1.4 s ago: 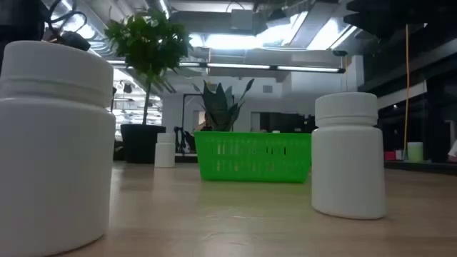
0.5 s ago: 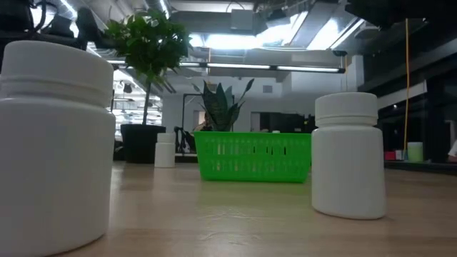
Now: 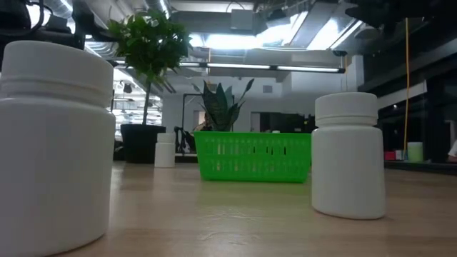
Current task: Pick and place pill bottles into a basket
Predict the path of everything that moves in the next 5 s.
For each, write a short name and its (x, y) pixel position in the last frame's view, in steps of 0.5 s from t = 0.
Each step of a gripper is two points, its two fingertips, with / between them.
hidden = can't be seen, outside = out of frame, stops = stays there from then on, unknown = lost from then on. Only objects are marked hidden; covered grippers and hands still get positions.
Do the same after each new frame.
white pill bottle: hidden hidden hidden hidden hidden hidden hidden hidden hidden (259, 56) (278, 89)
robot's left gripper: (118, 63)/(124, 41) (121, 61)/(125, 37) (139, 60)/(146, 37) (134, 82)/(142, 63) (134, 86)/(141, 67) (139, 79)/(146, 58) (139, 79)/(146, 57) (139, 79)/(146, 58) (139, 79)/(146, 59) (135, 83)/(141, 71) (135, 82)/(140, 73)
robot's right gripper: (344, 0)/(345, 13) (336, 8)/(338, 17) (308, 64)/(312, 75) (315, 100)/(321, 109) (324, 130)/(333, 135) (318, 134)/(324, 137) (321, 151)/(326, 152) (323, 151)/(326, 151) (295, 116)/(297, 119) (256, 28)/(256, 39) (290, 97)/(287, 102)

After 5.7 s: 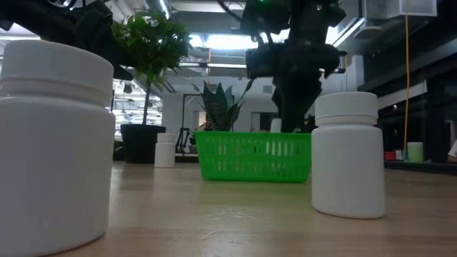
white pill bottle: (283, 142) (285, 151) (283, 151) stops
white pill bottle: (165, 150) (165, 150) (165, 150) (165, 150) (165, 150) (165, 150) (165, 150) (165, 150) (165, 149) (167, 143) (195, 77)
robot's left gripper: (134, 78)/(139, 65) (135, 76)/(139, 64) (136, 76)/(139, 61) (140, 50)/(141, 34) (157, 86)/(160, 79) (170, 121)/(176, 113) (167, 139)/(175, 136) (166, 145)/(171, 142) (166, 145)/(169, 143) (169, 140)/(170, 138) (197, 69)/(198, 62)
robot's right gripper: (283, 139)/(281, 141) (286, 144)/(285, 146) (264, 105)/(265, 115) outside/(246, 5) (302, 16)/(307, 28) (314, 0)/(317, 12) stops

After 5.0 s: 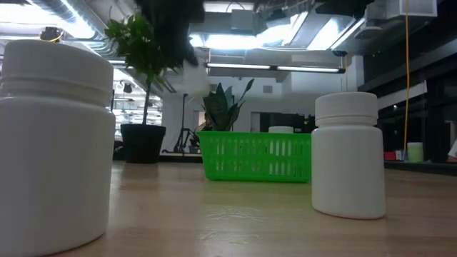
white pill bottle: (195, 77) (214, 35) (221, 79) (240, 119) (247, 133) (250, 139) (250, 148) (257, 138) (245, 141) (228, 151) (229, 151)
robot's left gripper: (197, 69)/(198, 62) (213, 22)/(213, 13) (224, 74)/(224, 67) (244, 112)/(246, 106) (252, 127)/(255, 121) (253, 128)/(254, 123) (251, 141)/(252, 137) (256, 133)/(258, 130) (255, 126)/(257, 122) (257, 119)/(260, 116) (253, 2)/outside
robot's right gripper: outside/(316, 10) outside/(315, 10) outside/(316, 11) outside/(317, 14) outside/(317, 13) outside/(317, 13) outside/(317, 13) outside/(317, 13) outside/(317, 13) (321, 4)/(318, 17) (357, 14)/(339, 31)

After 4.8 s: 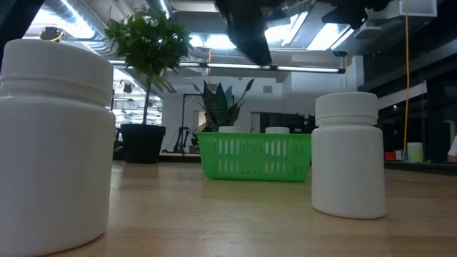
white pill bottle: hidden hidden hidden hidden hidden hidden hidden hidden (332, 76) (278, 81) (280, 111)
robot's left gripper: (264, 61)/(268, 59) outside outside (153, 11)/(149, 11) (158, 13)/(153, 11) (159, 15)/(154, 14) (170, 12)/(166, 10) (170, 12)/(167, 9) (169, 12)/(168, 8) (168, 10)/(170, 6) (170, 9)/(172, 5)
robot's right gripper: (332, 3)/(323, 19) (422, 5)/(386, 31) outside outside outside outside outside outside (330, 60)/(322, 70) (290, 73)/(284, 81) (295, 108)/(288, 113)

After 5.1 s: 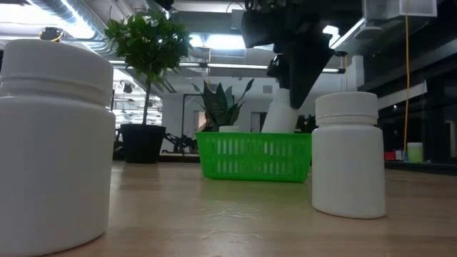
white pill bottle: (277, 152) (282, 152) (286, 152) (288, 152) (289, 152) (290, 152) hidden hidden hidden hidden hidden
white pill bottle: (281, 117) (291, 121) (300, 135) (301, 140) (302, 141) (298, 143) (290, 150) stops
green plastic basket: (255, 156) (255, 156) (265, 156) stops
robot's left gripper: (170, 9)/(172, 5) (170, 9)/(172, 5) (170, 9)/(172, 5) (170, 9)/(172, 5) (170, 9)/(172, 5) (170, 9)/(172, 5) (171, 9)/(172, 5) (170, 9)/(171, 5) (156, 10)/(146, 2) (79, 68)/(53, 52) (91, 86)/(84, 49)
robot's right gripper: (294, 109)/(287, 113) (304, 111)/(296, 115) (315, 125)/(306, 129) (318, 131)/(306, 136) (319, 130)/(307, 135) (318, 129)/(306, 135) (320, 127)/(304, 136) (336, 108)/(319, 120) (309, 2)/(313, 11) outside outside

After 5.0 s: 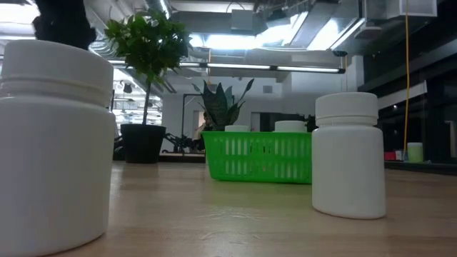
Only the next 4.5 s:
white pill bottle: hidden hidden hidden hidden hidden hidden (219, 83) (225, 92) (228, 106) (230, 116)
robot's left gripper: (91, 86)/(84, 49) (68, 102)/(76, 49) (19, 135)/(12, 106) (23, 151)/(20, 140) (59, 144)/(60, 134) (184, 75)/(195, 56) (223, 89)/(232, 77) (229, 95)/(236, 85) (229, 104)/(235, 96) (232, 120)/(238, 111)
robot's right gripper: outside outside/(385, 8) outside outside outside outside outside outside/(374, 1) stops

